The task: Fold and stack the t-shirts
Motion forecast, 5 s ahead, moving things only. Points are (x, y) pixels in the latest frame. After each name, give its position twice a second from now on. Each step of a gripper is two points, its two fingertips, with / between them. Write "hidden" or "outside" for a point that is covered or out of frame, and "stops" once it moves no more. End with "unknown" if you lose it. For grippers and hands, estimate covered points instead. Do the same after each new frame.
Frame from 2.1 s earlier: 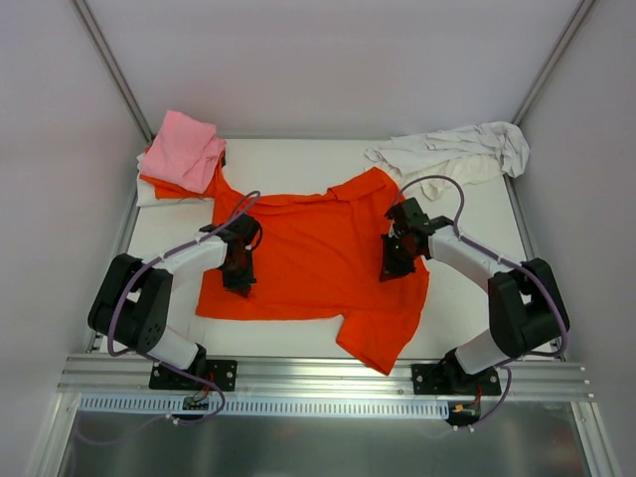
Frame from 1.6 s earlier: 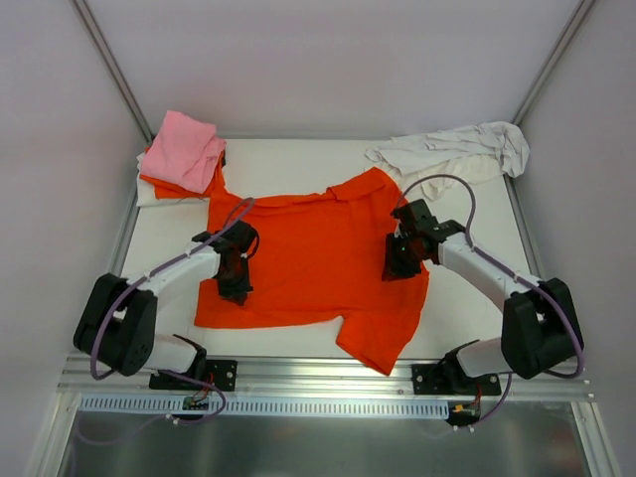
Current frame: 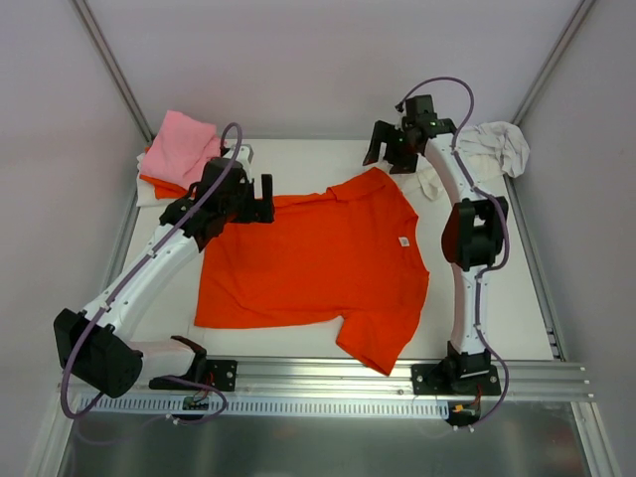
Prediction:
robot's right gripper: (366, 164)/(391, 172) (365, 173)/(389, 182) (369, 175)/(392, 185) (369, 179)/(387, 188) (370, 179)/(382, 185) (369, 183)/(382, 190) (376, 188)/(376, 188) (379, 188)/(379, 188) (380, 187)/(383, 189) (379, 181)/(386, 184) (380, 175)/(385, 178)

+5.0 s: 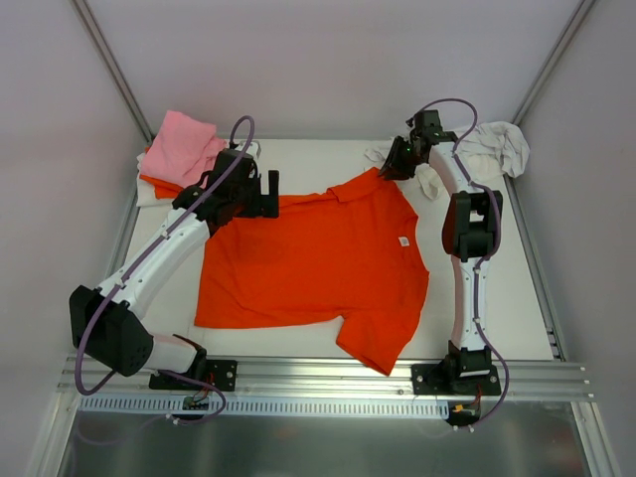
robot's left gripper: (241, 205)/(276, 207) (242, 205)/(277, 206) (242, 205)/(277, 207) (242, 205)/(277, 207) (221, 211)/(254, 212) (216, 189)/(247, 187) (221, 192)/(252, 190) (238, 189)/(266, 187) (233, 162)/(261, 160) (206, 181)/(229, 172) (226, 182)/(245, 173)
robot's right gripper: (380, 175)/(385, 178) (379, 179)/(386, 183) (380, 184)/(387, 187) (383, 184)/(383, 184) (387, 177)/(387, 177) (409, 161)/(409, 161) stops

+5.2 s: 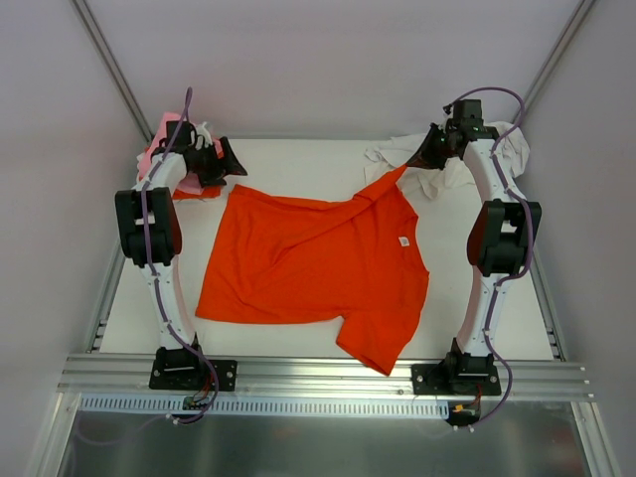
orange t-shirt: (322, 264) (322, 264) (322, 264) (322, 264) (322, 263) (322, 263) (322, 263) (321, 261) (321, 252) (321, 247) (322, 254)
robot's left gripper: (227, 183)/(246, 173) (235, 190)/(255, 181) (233, 191)/(254, 183) (231, 185)/(252, 178) (230, 184)/(252, 177) (234, 187)/(250, 182) (243, 188)/(244, 188) (242, 181)/(242, 181) (233, 151)/(234, 151) (229, 150)/(230, 150) (228, 158)/(228, 157)
robot's right gripper: (409, 164)/(409, 164) (409, 164)/(409, 164) (409, 164)/(409, 164) (409, 163)/(409, 163) (409, 160)/(409, 160) (409, 160)/(409, 160) (409, 160)/(409, 160) (409, 160)/(409, 160) (424, 154)/(424, 154) (431, 150)/(431, 150) (425, 168)/(425, 168)

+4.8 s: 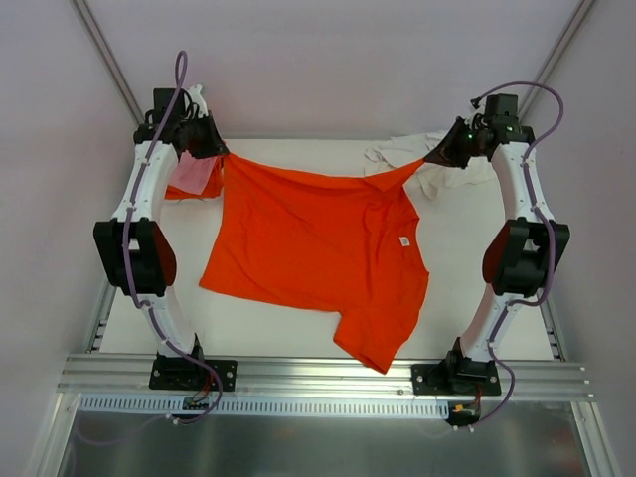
orange t-shirt: (321, 249) (323, 259) (325, 266) (328, 270) stops
robot's left gripper: (227, 151)/(228, 151) (232, 163)/(233, 162) (228, 181)/(229, 181) (208, 200)/(233, 197) (205, 217)/(239, 212) (224, 241)/(249, 230) (222, 251)/(247, 239) (223, 264)/(248, 252) (236, 261)/(237, 260) (229, 215)/(230, 215) (229, 195)/(230, 195)
robot's right gripper: (426, 159)/(426, 159) (428, 176)/(428, 176) (428, 207)/(428, 207) (420, 213)/(445, 231) (422, 213)/(448, 231) (423, 211)/(449, 228) (424, 206)/(450, 223) (424, 204)/(450, 221) (425, 202)/(451, 220) (424, 200)/(451, 218) (424, 196)/(451, 214)

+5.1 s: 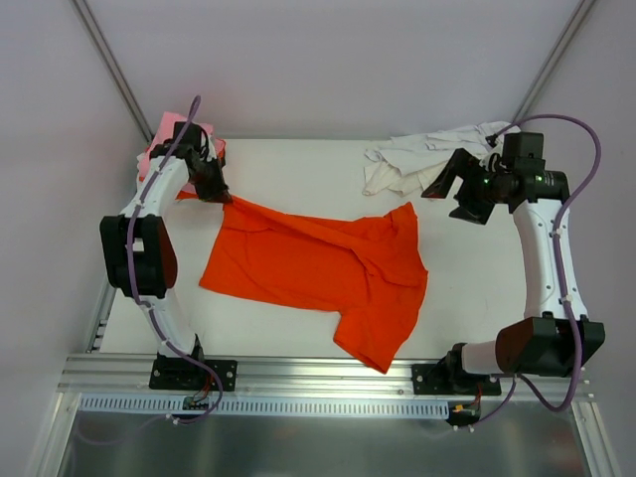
robot's left gripper: (230, 202)/(230, 202) (238, 199)/(239, 199) (249, 183)/(250, 183) (243, 217)/(243, 217) (235, 230)/(237, 229) (220, 242)/(243, 238) (234, 234)/(252, 229) (224, 229)/(244, 226) (223, 218)/(241, 222) (225, 228)/(242, 233) (231, 231)/(243, 234)

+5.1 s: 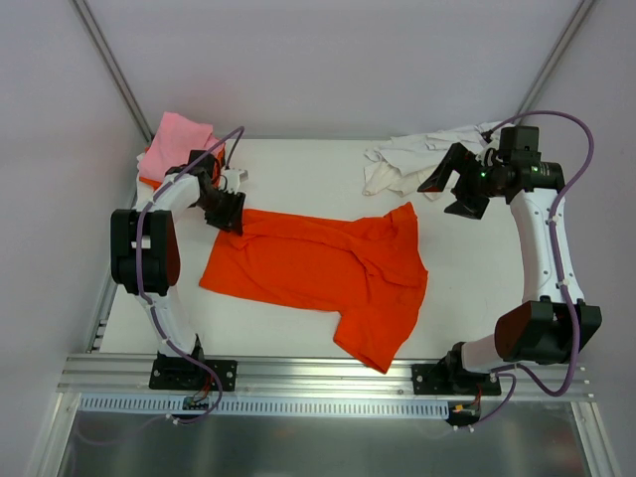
robot's left gripper: (233, 231)/(241, 233) (231, 223)/(232, 224) (249, 190)/(250, 190) (239, 213)/(240, 214) (226, 234)/(253, 247) (221, 254)/(253, 256) (216, 257)/(248, 256) (219, 260)/(250, 257) (233, 276)/(260, 268) (257, 247)/(267, 244) (271, 243)/(271, 243)
robot's right gripper: (420, 189)/(446, 209) (420, 189)/(446, 209) (420, 189)/(445, 209) (419, 190)/(445, 209) (418, 190)/(443, 210) (418, 192)/(443, 212) (417, 202)/(442, 221) (417, 232)/(444, 250) (418, 283)/(448, 298) (405, 254)/(405, 254) (387, 258)/(387, 258)

